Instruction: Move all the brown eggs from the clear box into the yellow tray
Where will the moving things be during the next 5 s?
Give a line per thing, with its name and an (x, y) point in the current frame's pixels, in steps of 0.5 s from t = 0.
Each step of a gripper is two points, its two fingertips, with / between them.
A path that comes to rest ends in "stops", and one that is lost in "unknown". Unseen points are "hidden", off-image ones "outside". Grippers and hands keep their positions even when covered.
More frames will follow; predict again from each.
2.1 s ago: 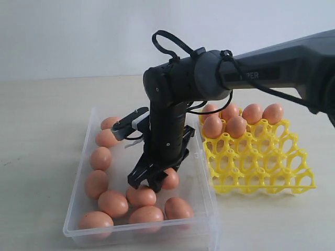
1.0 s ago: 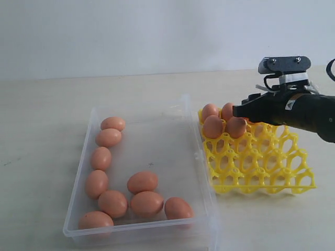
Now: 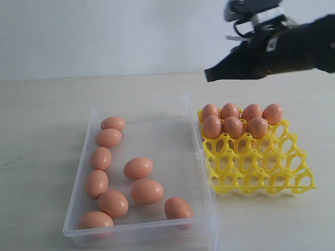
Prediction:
brown egg: (138, 168) (137, 168) (139, 170) hidden hidden hidden (281, 101) (280, 108) (280, 125) (280, 127) hidden
brown egg: (179, 211) (179, 211) (179, 211) (180, 210) (181, 210) (182, 209) (179, 209) (174, 209) (168, 211) stops
brown egg: (147, 192) (147, 193) (147, 195) (151, 201) (151, 209) (148, 214) (147, 211) (142, 217) (140, 219) stops
robot's right gripper: (227, 67)/(227, 67) (146, 145)/(149, 123) (129, 180)/(127, 145) (136, 192)/(138, 163) (131, 148)/(139, 127) (229, 90)/(252, 83) (266, 108)/(289, 109) (265, 110)/(290, 110) (266, 64)/(267, 64) (110, 179)/(134, 163) (98, 209)/(122, 189)

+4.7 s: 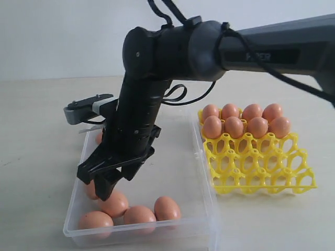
brown egg: (113, 203) (114, 204) (113, 176) (174, 129) (219, 106) (219, 118) (216, 143) stops
brown egg: hidden (101, 158) hidden hidden (107, 155) (108, 156) (106, 156) (106, 157) hidden hidden hidden
brown egg: (96, 184) (96, 186) (97, 173) (99, 179) (100, 180) (97, 181) (96, 181) (97, 181) (97, 183) stops
robot's right gripper: (101, 196)/(126, 177) (104, 213)/(126, 193) (102, 189)/(120, 173) (163, 111)/(183, 100) (207, 116)/(228, 108) (207, 126)/(228, 121) (211, 123)/(226, 119) (156, 107)/(157, 105) (107, 160)/(111, 135) (104, 170)/(109, 147) (99, 158)/(105, 137)

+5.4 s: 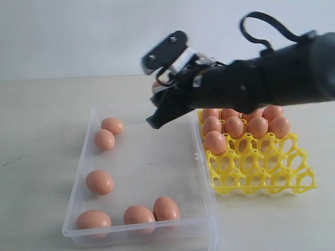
brown egg: (161, 89) (227, 103) (236, 121) (237, 134) (241, 144) stops
brown egg: (99, 183) (99, 183) (99, 184) (98, 184) (99, 184) (100, 183) (105, 175) (134, 151) (217, 130) (264, 121) (260, 133)
robot's right gripper: (152, 102)/(169, 86) (228, 116)/(250, 108) (226, 130)/(248, 123) (232, 117)/(250, 112) (167, 98)/(169, 98) (84, 190)/(112, 175) (92, 184)/(111, 171) (130, 139)/(148, 127) (255, 111)/(279, 106) (251, 132)/(274, 127) (258, 113)/(268, 111)

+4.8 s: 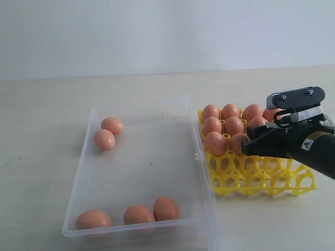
brown egg: (259, 127) (263, 143) stops
brown egg: (166, 211) (166, 211) (166, 211) (167, 210) (179, 175) (222, 120) (278, 113) (281, 127) (286, 143) stops
brown egg: (140, 219) (140, 219) (140, 219) (138, 220) (136, 216) (136, 209) (133, 203) (132, 197) (132, 191) (129, 189) (127, 186)
robot's right gripper: (248, 132)/(276, 126) (225, 88)/(225, 88) (160, 188)/(178, 175) (153, 219)/(180, 199) (145, 186)/(164, 173) (208, 112)/(230, 107) (272, 111)/(297, 110) (274, 131)/(299, 130) (264, 85)/(264, 85) (165, 142)/(167, 128) (132, 199)/(135, 162)

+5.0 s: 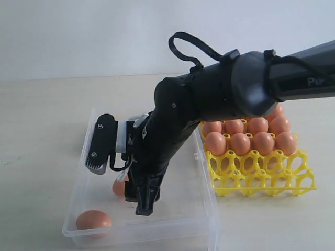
brown egg: (127, 186) (116, 182) (131, 127) (209, 113) (223, 140) (222, 148) (221, 157) (221, 163) stops
brown egg: hidden hidden (104, 140) (104, 140) (104, 140) (104, 140) (104, 140) (104, 140) (102, 141) (102, 140) (114, 135)
robot's right gripper: (132, 199)/(135, 162) (118, 194)/(121, 170) (126, 142)/(139, 122) (197, 124)/(220, 112) (211, 148)/(234, 140) (205, 153)/(228, 146) (198, 97)/(198, 97) (121, 112)/(139, 101) (88, 146)/(117, 139) (91, 144)/(117, 138) (99, 140)/(119, 134)

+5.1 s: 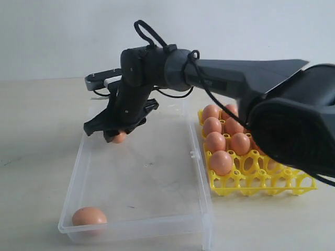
brown egg: (117, 134) (194, 146) (271, 159) (254, 168) (248, 163) stops
brown egg: hidden hidden (113, 127) (114, 127) (116, 125) (112, 127) (112, 127) (113, 126) (114, 128) (115, 125) (117, 117)
brown egg: (90, 220) (91, 215) (92, 211) stops
robot's right gripper: (108, 137)/(127, 129) (196, 128)/(214, 113) (267, 159)/(286, 140) (252, 174)/(268, 155) (246, 171)/(262, 153) (245, 173)/(263, 152) (237, 115)/(239, 113) (111, 121)/(133, 108) (100, 123)/(122, 113) (104, 133)/(122, 125) (110, 111)/(128, 102)

